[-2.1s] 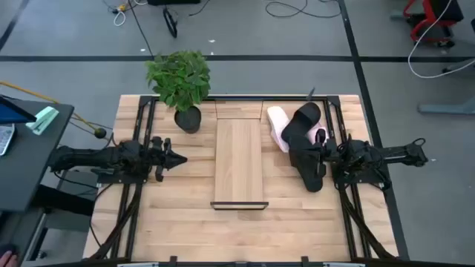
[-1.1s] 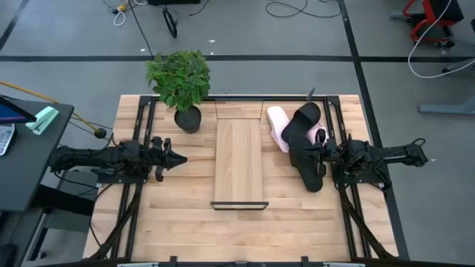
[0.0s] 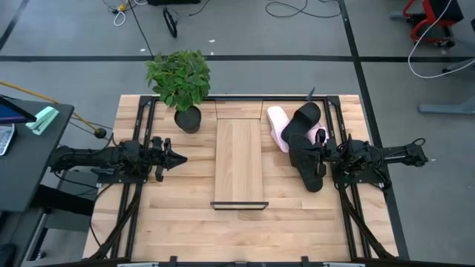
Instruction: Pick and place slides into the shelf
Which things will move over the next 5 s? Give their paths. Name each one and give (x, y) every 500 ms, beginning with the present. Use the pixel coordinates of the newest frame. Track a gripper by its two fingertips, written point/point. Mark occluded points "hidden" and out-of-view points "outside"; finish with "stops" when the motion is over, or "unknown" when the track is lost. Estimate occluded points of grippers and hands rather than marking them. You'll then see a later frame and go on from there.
robot's left gripper: (187, 160)/(187, 161) (187, 160)/(187, 161) (187, 160)/(187, 161) (187, 160)/(187, 161) (187, 160)/(187, 161) (187, 160)/(187, 161) (187, 160)/(187, 161) (187, 160)/(187, 161) (187, 158)/(187, 159) (186, 150)/(186, 151) (200, 141)/(200, 142)
robot's right gripper: (297, 150)/(297, 149) (297, 150)/(297, 149) (297, 150)/(297, 149) (297, 150)/(297, 149) (297, 150)/(297, 149) (297, 150)/(297, 149) (297, 150)/(297, 149) (297, 150)/(297, 149) (297, 150)/(297, 149) (305, 137)/(305, 136) (319, 111)/(319, 111)

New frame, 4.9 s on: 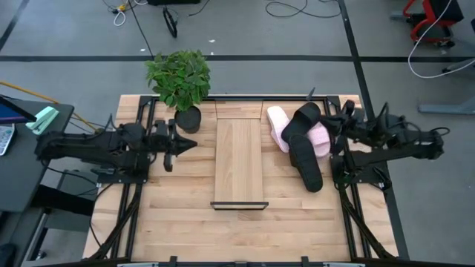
robot's left gripper: (198, 143)/(198, 143) (209, 139)/(209, 139) (212, 133)/(212, 133) (212, 130)/(212, 131) stops
robot's right gripper: (316, 116)/(316, 115) (322, 106)/(323, 105) (323, 115)/(323, 114) (328, 112)/(330, 110) (329, 110)/(331, 109) (325, 117)/(327, 116) (314, 121)/(314, 120) (316, 113)/(319, 112) (311, 109)/(316, 107) (306, 109)/(315, 107) (303, 113)/(312, 109)

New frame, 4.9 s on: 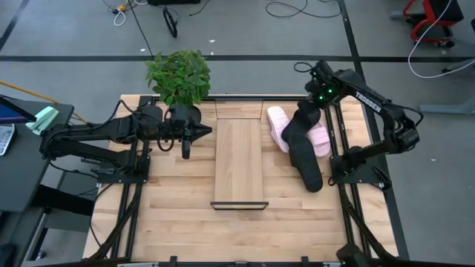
black slide sandal: (301, 123) (301, 123) (301, 123) (301, 123) (301, 123) (300, 123) (299, 124) (293, 128) (289, 130) stops
robot's right gripper: (304, 112)/(313, 108) (304, 115)/(313, 109) (304, 117)/(313, 111) (305, 117)/(314, 110) (304, 118)/(314, 112) (305, 122)/(314, 117) (305, 122)/(313, 117) (298, 127)/(304, 124) (298, 125)/(299, 124) (294, 122)/(294, 122) (294, 107)/(296, 106)

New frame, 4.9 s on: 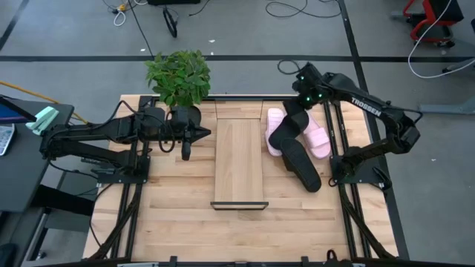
black slide sandal: (289, 130) (289, 130) (289, 130) (289, 130) (292, 128) (294, 119) (293, 124) (294, 149) (291, 173) (282, 182) (265, 178)
black slide sandal: (301, 165) (301, 165) (301, 165) (301, 165) (305, 164) (309, 159) (312, 157) stops
robot's left gripper: (210, 132)/(210, 132) (210, 132)/(210, 134) (210, 132)/(210, 134) (210, 133)/(210, 133) (210, 133)/(210, 133) (209, 133)/(210, 134) (210, 133)/(210, 134) (208, 137)/(208, 137) (205, 160)/(205, 161) (199, 179)/(199, 179) (194, 179)/(194, 180)
robot's right gripper: (292, 108)/(293, 108) (293, 110)/(298, 108) (294, 120)/(302, 114) (291, 125)/(299, 118) (298, 120)/(299, 119) (299, 113)/(300, 112) (294, 115)/(295, 115) (295, 151)/(295, 151) (292, 172)/(292, 172) (292, 182)/(293, 182) (278, 180)/(279, 180)

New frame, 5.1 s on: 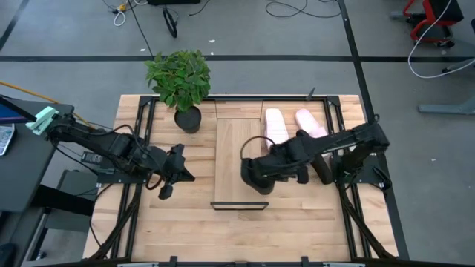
black slide sandal: (259, 177) (252, 183) (252, 185) (252, 185) (250, 185) (247, 186) (245, 188) (244, 190) stops
robot's right gripper: (273, 178)/(274, 178) (268, 185)/(269, 185) (269, 186)/(269, 186) (268, 186)/(268, 186) (266, 185)/(266, 185) (262, 187)/(262, 187) (259, 189)/(260, 189) (255, 190)/(259, 189) (250, 190)/(257, 190) (259, 182)/(266, 181) (279, 168)/(286, 167)

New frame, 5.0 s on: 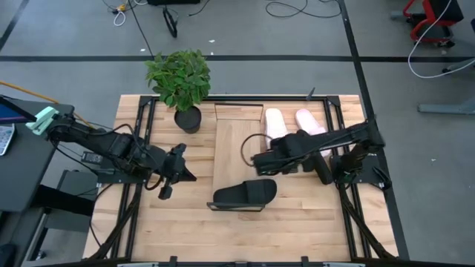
black slide sandal: (314, 157) (314, 157) (314, 157) (314, 157) (314, 157) (314, 157) (314, 157) (312, 155) (309, 146) (304, 138) (286, 142)
robot's left gripper: (196, 179)/(195, 180) (206, 171)/(206, 173) (222, 151)/(222, 153) (229, 153)/(229, 154) (230, 148)/(230, 150) (230, 148)/(230, 150) (230, 148)/(230, 149) (230, 148)/(230, 149) (230, 148)/(230, 149) (230, 140)/(230, 141) (230, 135)/(230, 136)
robot's right gripper: (279, 168)/(286, 167) (308, 158)/(315, 157) (307, 151)/(315, 148) (301, 137)/(311, 133) (297, 137)/(307, 133) (298, 135)/(306, 131) (299, 134)/(305, 130) (301, 132)/(303, 131) (309, 124)/(311, 123) (316, 113)/(318, 113) (303, 123)/(305, 123)

